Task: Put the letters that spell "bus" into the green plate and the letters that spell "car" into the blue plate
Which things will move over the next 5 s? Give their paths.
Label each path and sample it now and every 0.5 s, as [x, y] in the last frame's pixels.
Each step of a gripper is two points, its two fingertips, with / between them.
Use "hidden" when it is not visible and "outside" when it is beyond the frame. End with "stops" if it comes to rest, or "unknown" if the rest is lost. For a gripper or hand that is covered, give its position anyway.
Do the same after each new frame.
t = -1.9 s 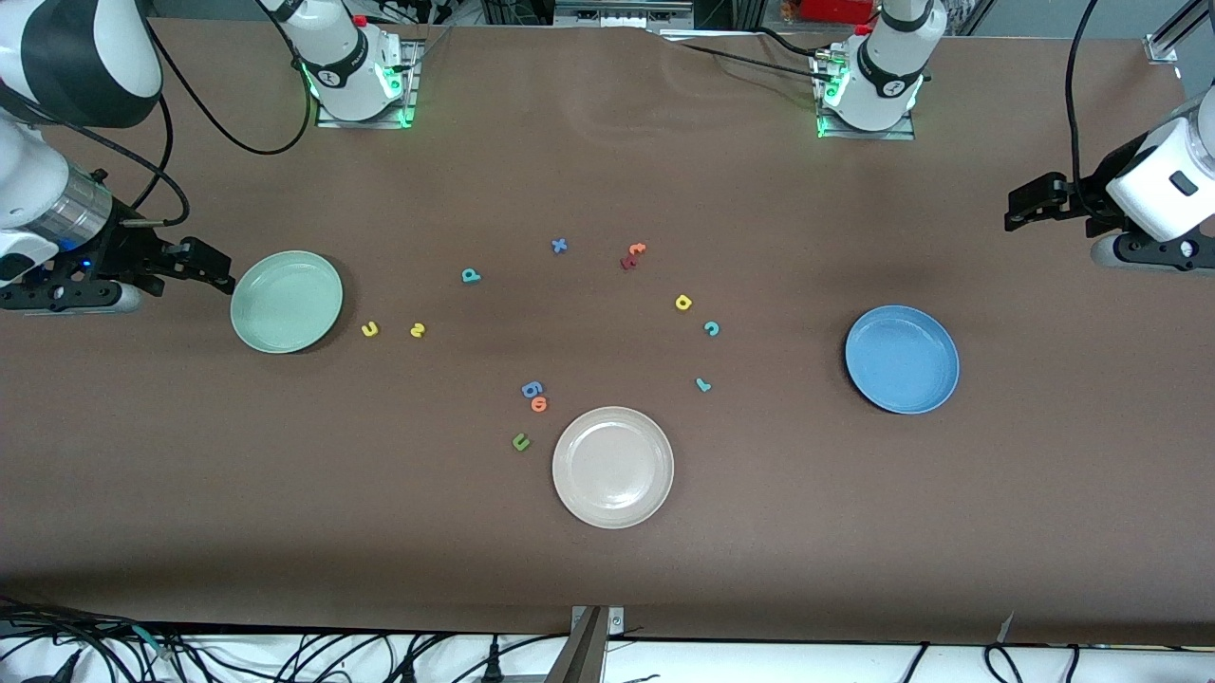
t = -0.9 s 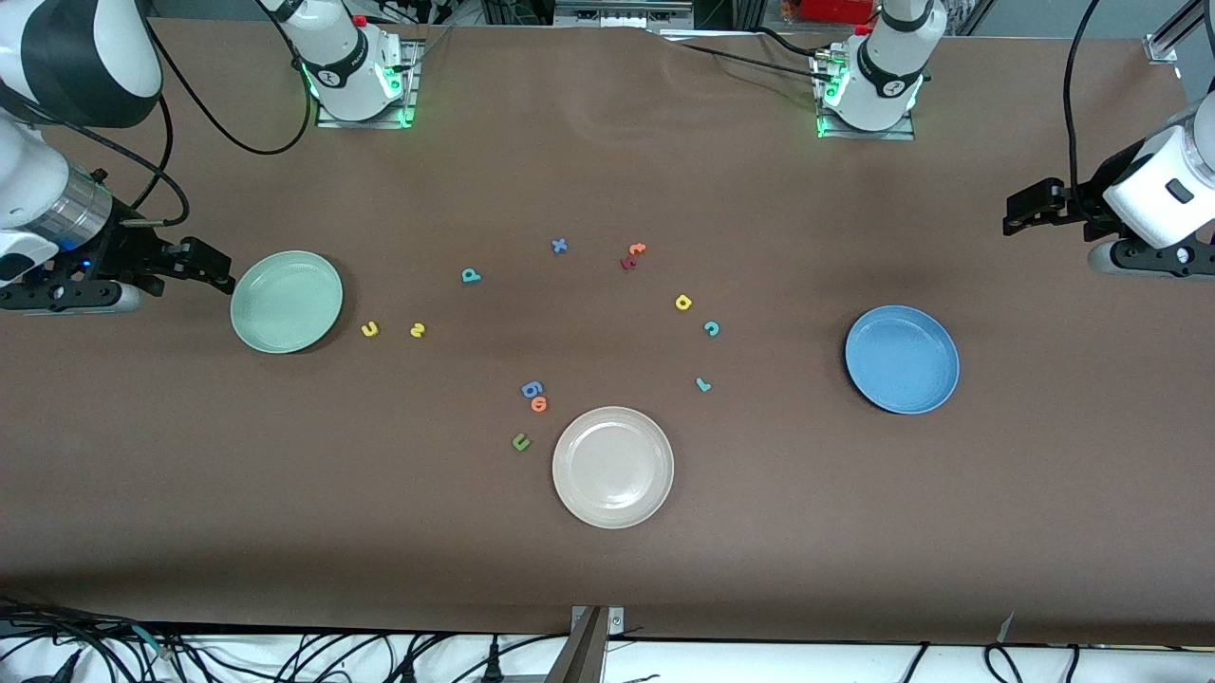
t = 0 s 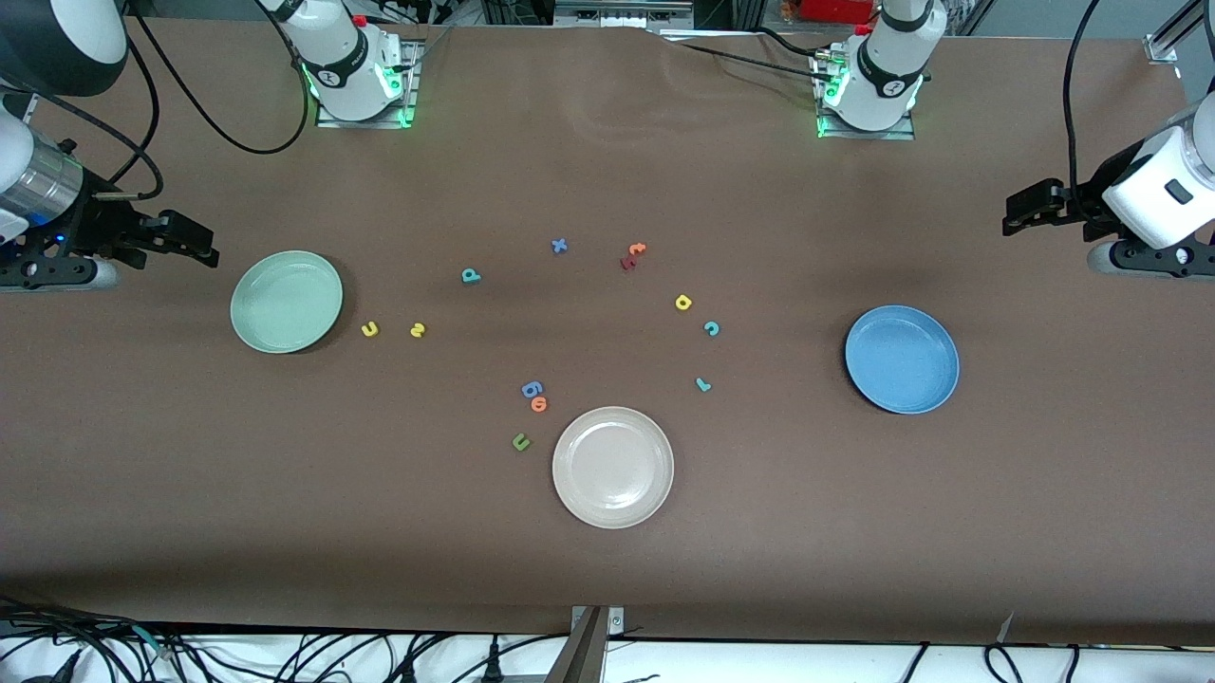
robot's right gripper: [147, 263]/[213, 261] [138, 260]/[203, 260] [137, 264]/[201, 265] [129, 279]/[194, 279] [128, 281]/[194, 282] [166, 305]/[230, 302] [168, 307]/[233, 304] [169, 307]/[233, 304] [172, 307]/[236, 304] [247, 309]/[308, 314] [307, 331]/[360, 339]

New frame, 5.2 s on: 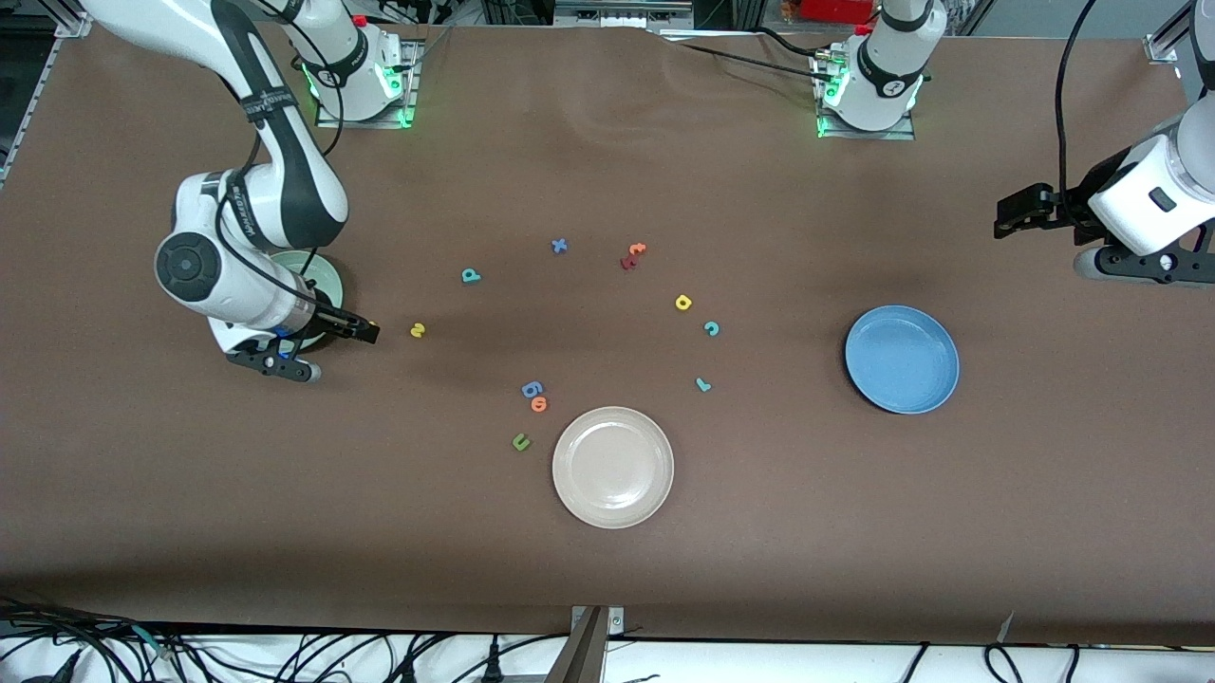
robot's left gripper: [998, 231]/[1070, 237] [998, 231]/[1070, 237] [998, 231]/[1070, 236] [997, 232]/[1070, 236] [997, 232]/[1070, 236] [996, 232]/[1068, 237] [993, 235]/[1065, 240] [990, 238]/[1061, 242] [968, 247]/[1037, 253] [878, 267]/[942, 273] [780, 295]/[836, 302]
robot's right gripper: [322, 322]/[371, 335] [345, 318]/[386, 341] [367, 320]/[392, 335] [364, 315]/[395, 334] [361, 317]/[392, 336] [361, 320]/[386, 335] [369, 327]/[380, 334] [318, 303]/[332, 309] [256, 300]/[270, 305] [265, 303]/[290, 310] [294, 290]/[342, 308]

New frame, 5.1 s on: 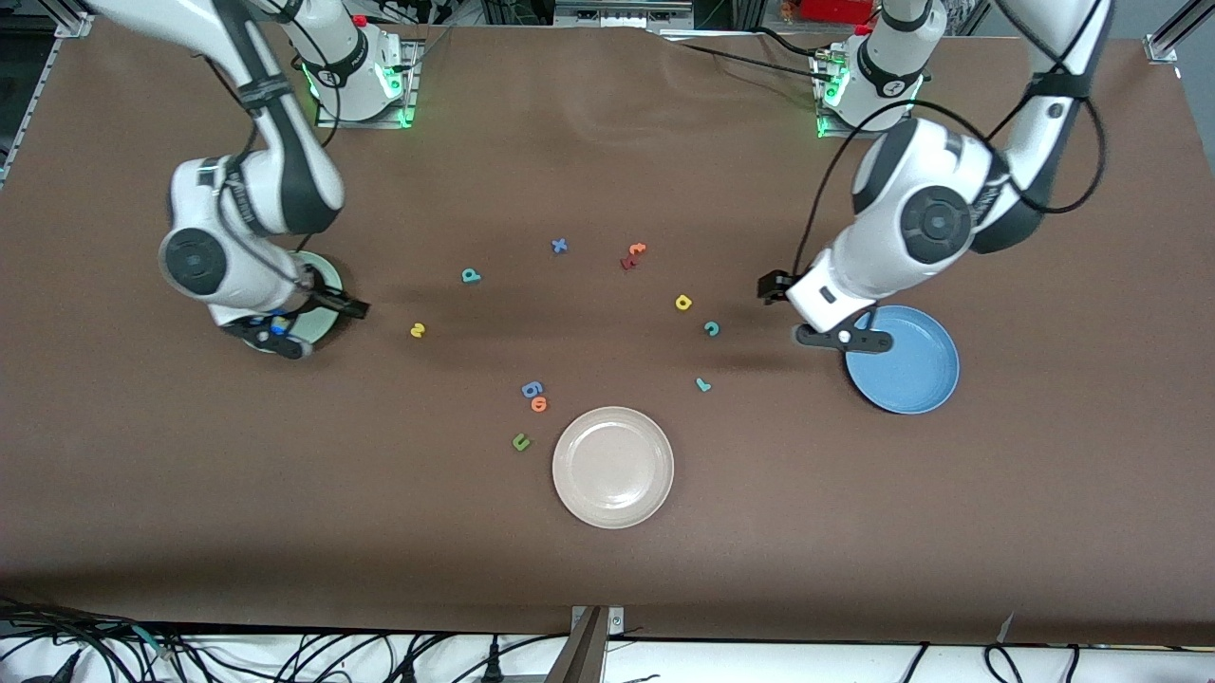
robot's left gripper: [767, 298]/[822, 303] [691, 288]/[741, 286] [673, 297]/[719, 290] [660, 304]/[704, 294] [656, 304]/[692, 296] [662, 306]/[690, 299] [665, 305]/[691, 300] [666, 304]/[690, 299] [671, 303]/[688, 299] [674, 302]/[689, 298] [703, 315]/[720, 311]
robot's right gripper: [312, 286]/[360, 306] [405, 262]/[443, 294] [456, 257]/[484, 292] [460, 258]/[484, 290] [463, 261]/[482, 286] [466, 265]/[482, 285] [471, 272]/[479, 282] [408, 270]/[418, 279] [321, 279]/[333, 286] [305, 285]/[319, 291] [303, 288]/[346, 306]

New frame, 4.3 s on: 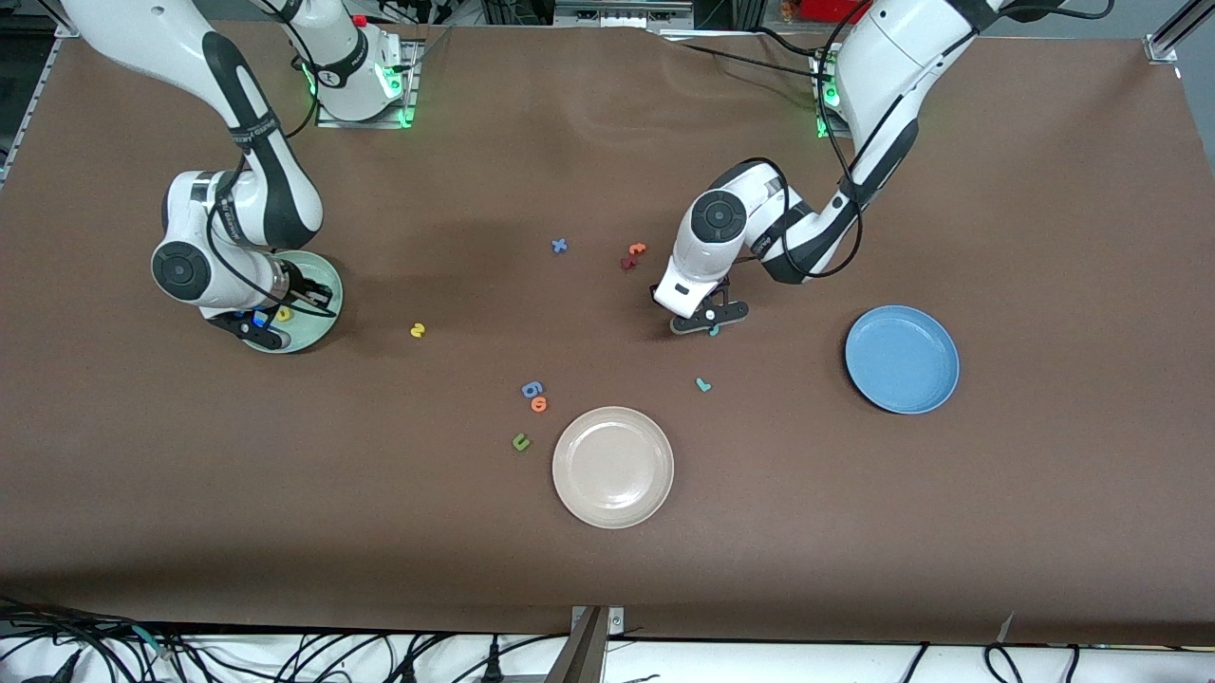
yellow letter s: [418, 330] [418, 330] [418, 330] hidden hidden hidden hidden hidden hidden hidden [294, 279]
robot's left gripper: [672, 303]/[687, 299] [687, 305]/[703, 301] [742, 330]/[760, 329] [825, 355]/[842, 359] [872, 359]/[890, 364] [887, 365]/[905, 371] [865, 358]/[911, 378] [785, 344]/[834, 356] [718, 322]/[766, 329] [702, 306]/[749, 313] [691, 301]/[735, 306]
robot's right gripper: [311, 284]/[323, 289] [297, 284]/[327, 296] [342, 294]/[384, 317] [386, 308]/[423, 335] [397, 312]/[432, 339] [406, 319]/[429, 338] [413, 324]/[422, 331] [363, 298]/[373, 305] [295, 268]/[306, 273] [280, 252]/[301, 261] [240, 244]/[287, 264]

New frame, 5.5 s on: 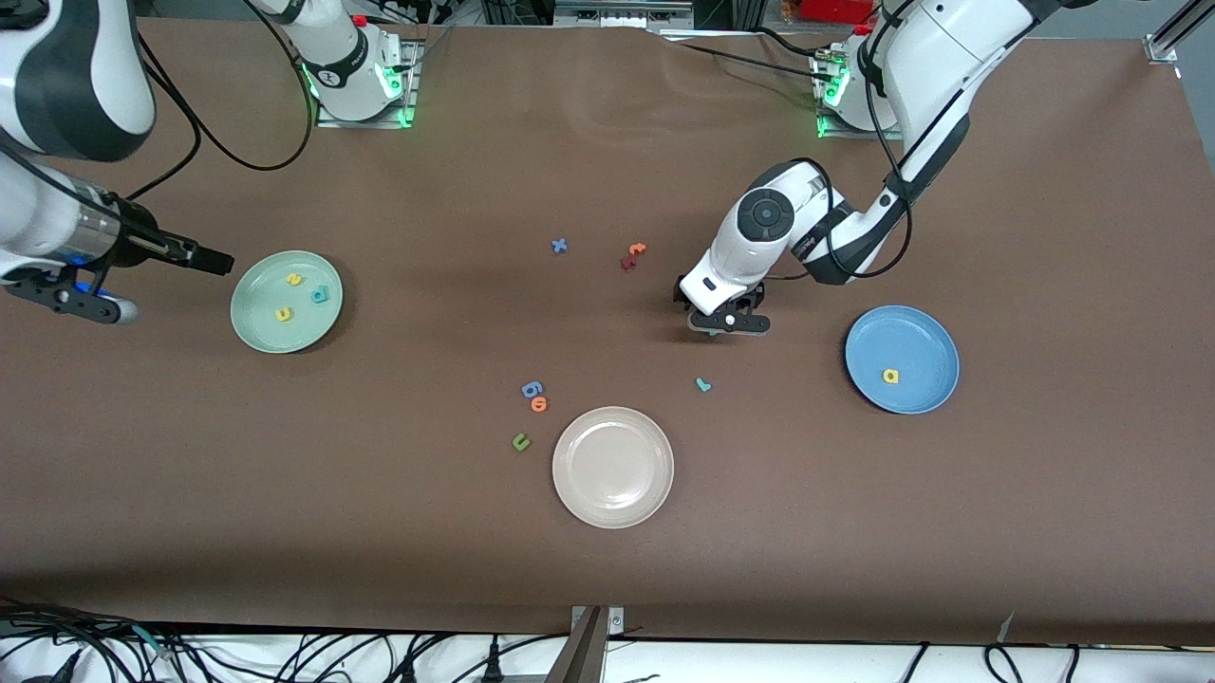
robot's left gripper: [685, 304]/[728, 308] [687, 317]/[727, 319] [688, 320]/[721, 321] [693, 322]/[718, 323] [697, 322]/[716, 323] [698, 322]/[714, 323] [699, 322]/[713, 323] [702, 322]/[716, 323] [737, 338]/[752, 337] [818, 368]/[834, 370] [874, 370]/[890, 374]
robot's right gripper: [169, 244]/[229, 264] [136, 248]/[202, 266] [121, 245]/[187, 262] [108, 257]/[175, 265] [134, 283]/[204, 284] [168, 289]/[237, 287] [161, 295]/[231, 293] stops

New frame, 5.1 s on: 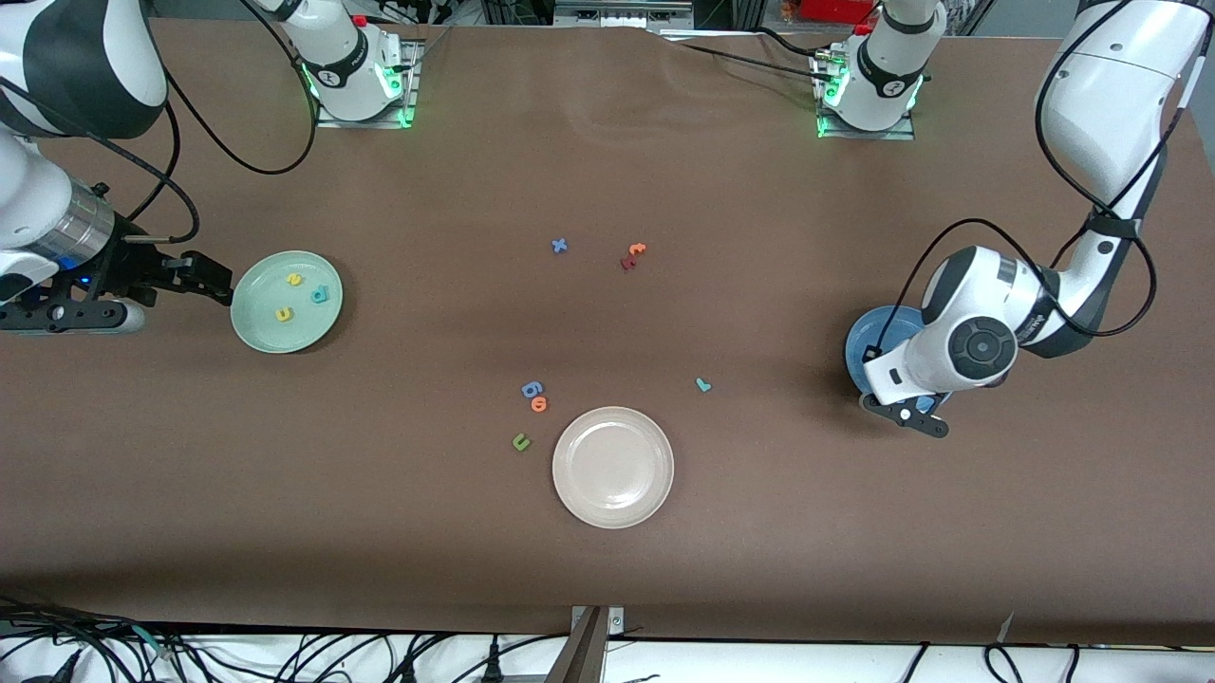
robot's left gripper: [878, 369]/[896, 375] [839, 356]/[886, 374] [742, 355]/[792, 357] [686, 365]/[733, 356] [675, 378]/[721, 366] [677, 377]/[714, 367] [680, 376]/[709, 369] [686, 377]/[707, 371] stops

